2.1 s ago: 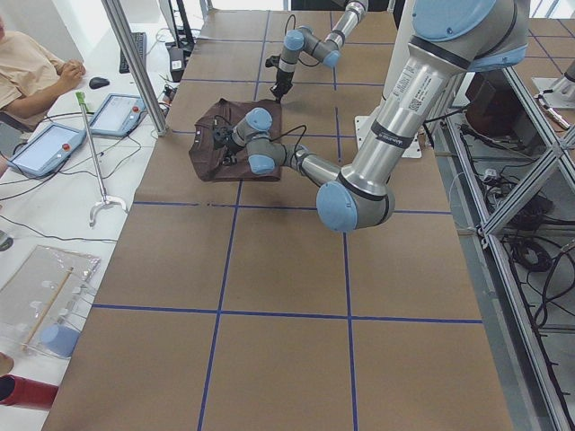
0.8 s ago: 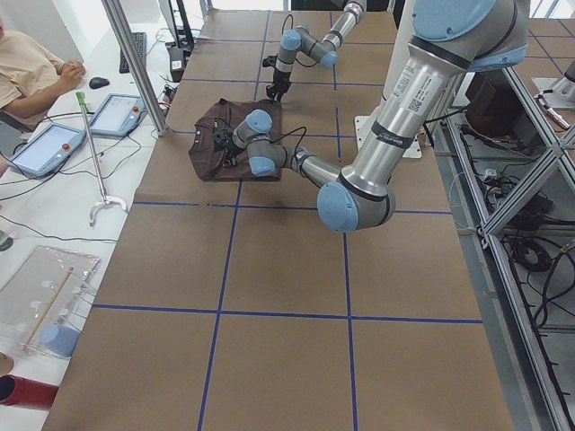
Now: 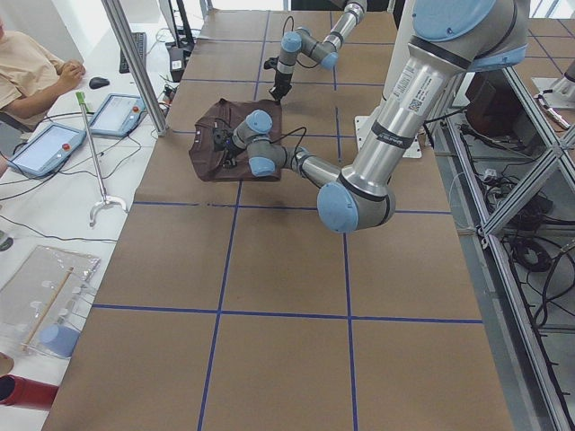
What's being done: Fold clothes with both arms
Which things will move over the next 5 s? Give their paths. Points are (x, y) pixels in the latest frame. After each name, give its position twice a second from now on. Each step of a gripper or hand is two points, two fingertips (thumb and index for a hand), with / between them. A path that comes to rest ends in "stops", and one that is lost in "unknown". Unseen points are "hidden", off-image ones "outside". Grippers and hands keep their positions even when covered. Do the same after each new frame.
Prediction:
dark brown T-shirt: (237, 141) (237, 141) (237, 141) (237, 141) (237, 141) (237, 141) (237, 141) (239, 139) (243, 135) (269, 126) (286, 124)
robot's left gripper: (221, 165)/(220, 151) (221, 165)/(220, 150) (222, 165)/(220, 150) (222, 165)/(220, 151) (222, 165)/(220, 151) (222, 166)/(220, 151) (222, 168)/(220, 153) (222, 170)/(220, 155) (223, 171)/(221, 156) (226, 158)/(224, 143) (246, 141)/(243, 124)
robot's right gripper: (276, 105)/(278, 104) (279, 103)/(279, 103) (275, 103)/(280, 101) (274, 105)/(282, 102) (274, 106)/(281, 104) (275, 106)/(281, 104) (276, 106)/(281, 104) (277, 104)/(277, 104) (280, 90)/(281, 90) (312, 84)/(312, 84) (356, 93)/(357, 92)

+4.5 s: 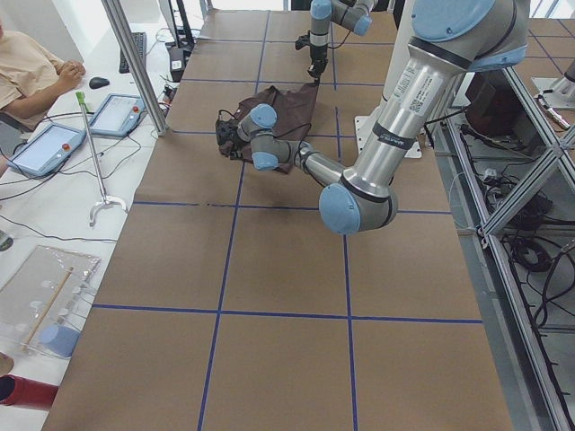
dark brown T-shirt: (271, 125) (288, 124) (303, 123) (303, 123) (303, 123) (303, 123) (295, 126) (280, 132) (258, 143) stops
robot's left gripper: (227, 156)/(225, 141) (248, 139)/(246, 123) (284, 140)/(279, 124) (307, 159)/(301, 144) (310, 164)/(304, 152) (306, 165)/(302, 156) (287, 159)/(287, 159) (237, 154)/(237, 154) (204, 151)/(203, 146) (229, 146)/(228, 126) (234, 144)/(233, 122)
robot's right gripper: (317, 85)/(317, 84) (358, 94)/(359, 92) (346, 94)/(354, 86) (309, 79)/(321, 72) (299, 77)/(312, 70) (298, 78)/(311, 71) (298, 80)/(310, 73) (297, 81)/(309, 74) (294, 92)/(305, 85) (303, 115)/(310, 105) (306, 129)/(309, 117)

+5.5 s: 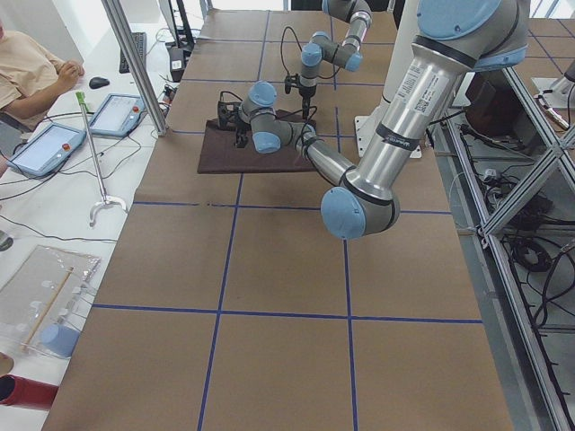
robot's left gripper: (235, 144)/(233, 122) (235, 144)/(233, 122) (236, 144)/(233, 123) (236, 144)/(233, 123) (235, 144)/(232, 123) (235, 144)/(232, 123) (235, 144)/(232, 123) (236, 144)/(232, 123) (261, 144)/(255, 123) (302, 161)/(294, 143) (320, 168)/(311, 152)
robot's right gripper: (305, 119)/(306, 106) (307, 107)/(308, 95) (305, 115)/(314, 108) (303, 121)/(314, 118) (302, 123)/(313, 120) (303, 123)/(314, 120) (307, 123)/(311, 122) (310, 122)/(310, 122) (312, 116)/(312, 116) stops

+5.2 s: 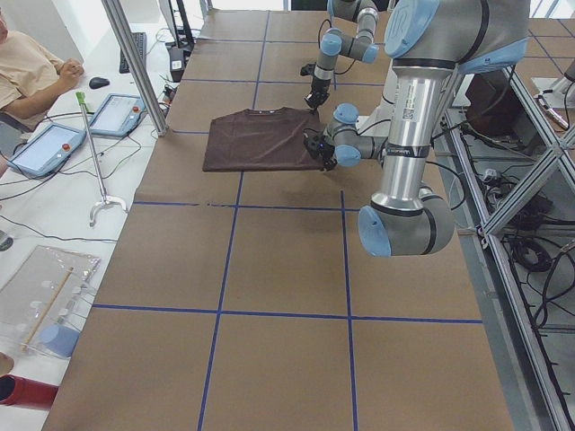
dark brown T-shirt: (264, 141) (264, 140) (266, 139) (271, 137) (277, 135) (279, 134) (273, 135) (268, 136) stops
robot's left gripper: (321, 170)/(312, 154) (320, 168)/(314, 158) (317, 161)/(317, 161) (322, 149)/(322, 149) (337, 137)/(337, 136) (321, 128)/(321, 128) (293, 129)/(293, 129) (271, 138)/(271, 138) (236, 156)/(236, 153) (223, 161)/(222, 143) (234, 150)/(232, 130)
robot's right gripper: (313, 114)/(313, 114) (313, 114)/(313, 114) (313, 114)/(313, 114) (321, 110)/(321, 110) (331, 104)/(332, 104) (314, 93)/(314, 93) (290, 91)/(290, 91) (274, 98)/(274, 98) (246, 110)/(247, 109) (222, 97)/(236, 94) (226, 91)/(240, 88)

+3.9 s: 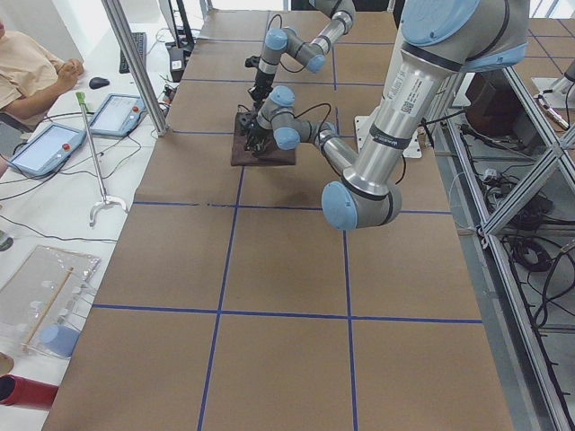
human hand on the left: (70, 64)/(77, 66) (71, 64)/(78, 66) (72, 64)/(79, 66) (71, 63)/(79, 66) (71, 63)/(78, 66) (71, 63)/(78, 66) (71, 63)/(78, 66) (55, 54)/(60, 56) (31, 42)/(33, 41) (7, 29)/(5, 26) (10, 29)/(10, 25)
robot's left gripper: (246, 149)/(246, 148) (223, 163)/(222, 148) (230, 154)/(228, 134) (244, 147)/(242, 134) (254, 150)/(254, 150) (242, 159)/(242, 159) (211, 164)/(211, 164) (186, 181)/(186, 181) (153, 227)/(164, 214) (175, 269)/(192, 241) (232, 295)/(244, 266)
robot's right gripper: (256, 107)/(257, 107) (226, 101)/(236, 99) (224, 92)/(239, 89) (228, 88)/(242, 84) (229, 86)/(243, 82) (231, 86)/(244, 82) (232, 86)/(246, 82) (235, 68)/(246, 63) (240, 26)/(246, 19) (258, 9)/(260, 0) (271, 11)/(270, 2)

